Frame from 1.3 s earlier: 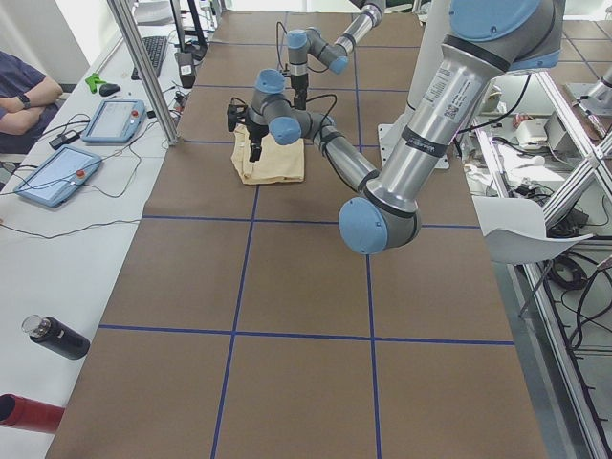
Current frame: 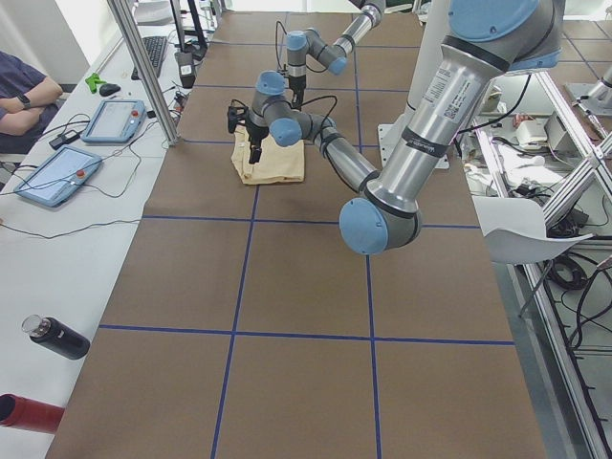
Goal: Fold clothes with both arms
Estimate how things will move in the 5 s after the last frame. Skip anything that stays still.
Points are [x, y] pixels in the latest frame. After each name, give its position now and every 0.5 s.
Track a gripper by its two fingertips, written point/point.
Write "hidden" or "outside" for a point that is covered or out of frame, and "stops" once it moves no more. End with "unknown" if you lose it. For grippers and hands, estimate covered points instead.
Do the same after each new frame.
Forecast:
pale yellow cloth: [269, 154] [280, 144] [291, 133] [302, 123] [318, 119] [334, 116] [340, 115] stops
robot's left gripper: [252, 163]/[251, 143] [251, 164]/[251, 144] [251, 164]/[251, 144] [251, 164]/[251, 144] [251, 165]/[251, 145] [251, 164]/[251, 144] [283, 154]/[282, 133] [333, 145]/[327, 126] [338, 152]/[331, 134] stops
robot's right gripper: [299, 116]/[299, 115] [297, 112]/[297, 112] [309, 99]/[309, 98] [336, 89]/[336, 89] [372, 93]/[372, 93] [381, 96]/[381, 93] [347, 89]/[352, 81] [312, 78]/[319, 70] [305, 76]/[311, 69] stops

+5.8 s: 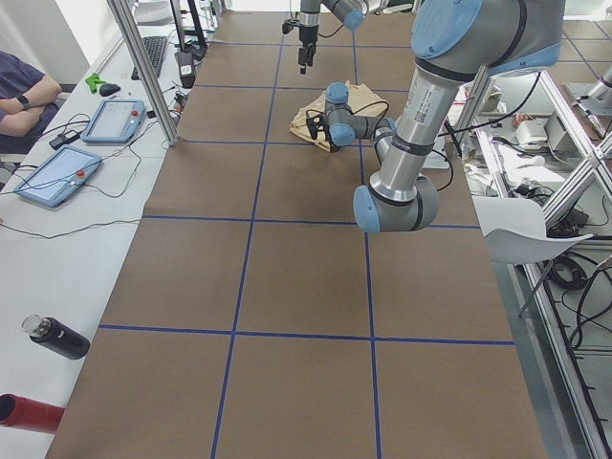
pale yellow cloth: [339, 117] [339, 117] [339, 117] [331, 121] [320, 127] [311, 131] [303, 134] [295, 138] stops
robot's left gripper: [332, 152]/[328, 141] [331, 149]/[329, 143] [330, 145]/[330, 145] [313, 145]/[313, 145] [290, 149]/[290, 149] [268, 152]/[268, 151] [251, 151]/[251, 150] [241, 147]/[241, 146] [234, 149]/[234, 142] [233, 156]/[234, 136] [243, 173]/[244, 153]
robot's right gripper: [304, 75]/[310, 67] [303, 74]/[310, 67] [303, 74]/[309, 67] [301, 72]/[307, 65] [300, 70]/[306, 63] [299, 70]/[306, 63] [299, 71]/[306, 63] [299, 71]/[306, 63] [299, 71]/[305, 63] [306, 78]/[307, 69] [316, 100]/[314, 88]

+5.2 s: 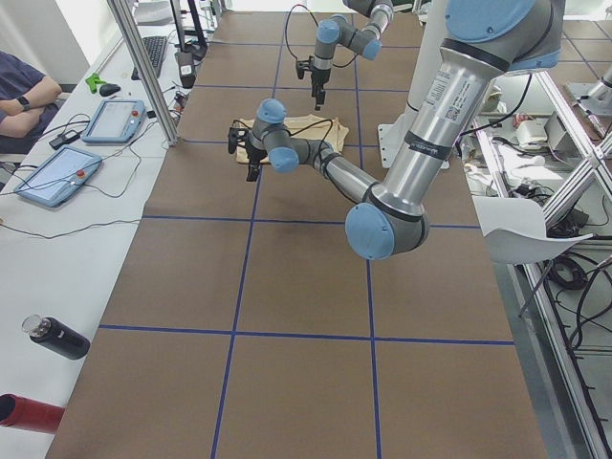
robot's right gripper: [318, 111]/[314, 98] [321, 124]/[316, 110] [326, 128]/[321, 114] [329, 127]/[323, 113] [327, 124]/[322, 110] [325, 119]/[321, 104] [325, 113]/[321, 99] [320, 114]/[315, 100] [316, 124]/[311, 111] [318, 125]/[312, 111] [315, 121]/[309, 107]

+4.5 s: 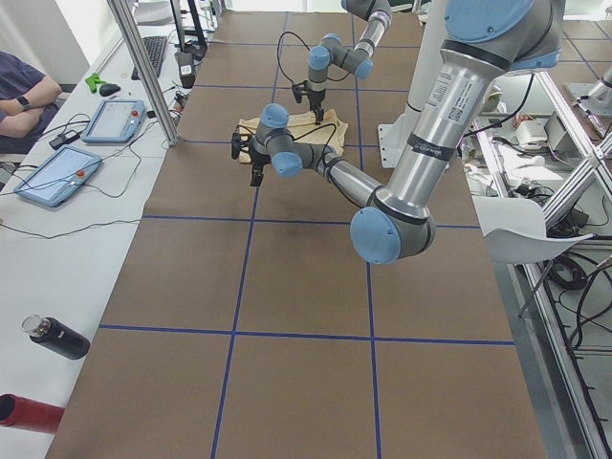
robot's right gripper: [318, 125]/[312, 111] [314, 120]/[309, 106] [310, 110]/[304, 96] [303, 106]/[297, 92] [293, 115]/[286, 103] [289, 118]/[284, 110] [290, 123]/[286, 115] [289, 124]/[287, 120] [289, 121]/[289, 121] [289, 119]/[289, 119] [288, 115]/[288, 115]

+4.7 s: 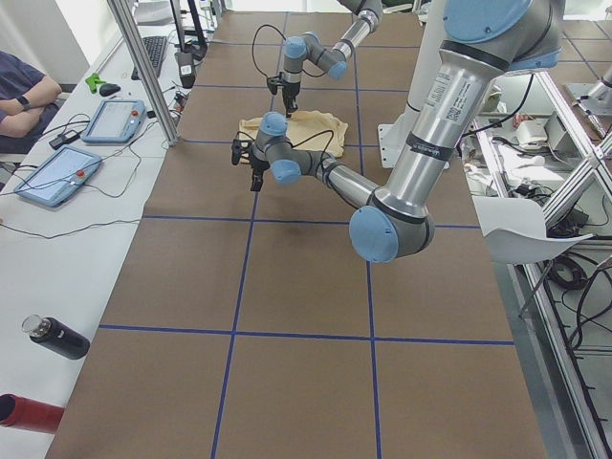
robot's right gripper: [289, 118]/[289, 118] [289, 116]/[287, 113] [287, 115]/[282, 106] [278, 118]/[272, 106] [270, 124]/[265, 110] [267, 126]/[262, 112] [265, 123]/[260, 110] [260, 117]/[256, 103] [255, 103]/[250, 90] [250, 109]/[245, 96] [252, 121]/[246, 107]

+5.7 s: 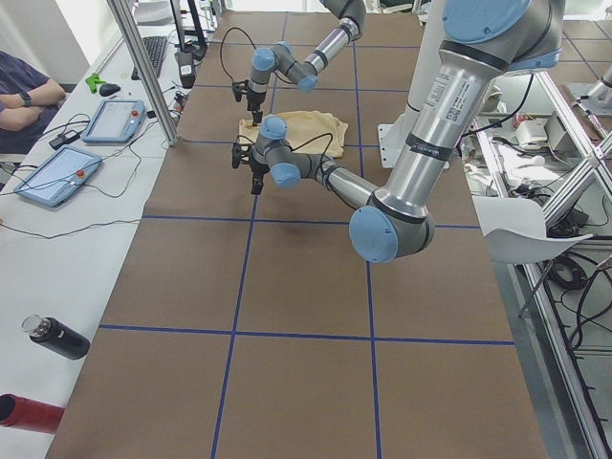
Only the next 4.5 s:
robot's left gripper: [254, 193]/[254, 173] [254, 193]/[255, 173] [253, 192]/[254, 172] [253, 190]/[254, 170] [253, 189]/[254, 169] [253, 190]/[254, 169] [253, 189]/[254, 169] [255, 189]/[256, 169] [256, 188]/[257, 168] [278, 169]/[276, 148]
robot's right gripper: [255, 126]/[250, 112] [254, 125]/[249, 111] [251, 124]/[247, 110] [248, 117]/[243, 102] [247, 111]/[242, 98] [266, 121]/[260, 108] [274, 124]/[268, 111] [273, 118]/[268, 105] [270, 109]/[266, 98] [281, 100]/[280, 91]

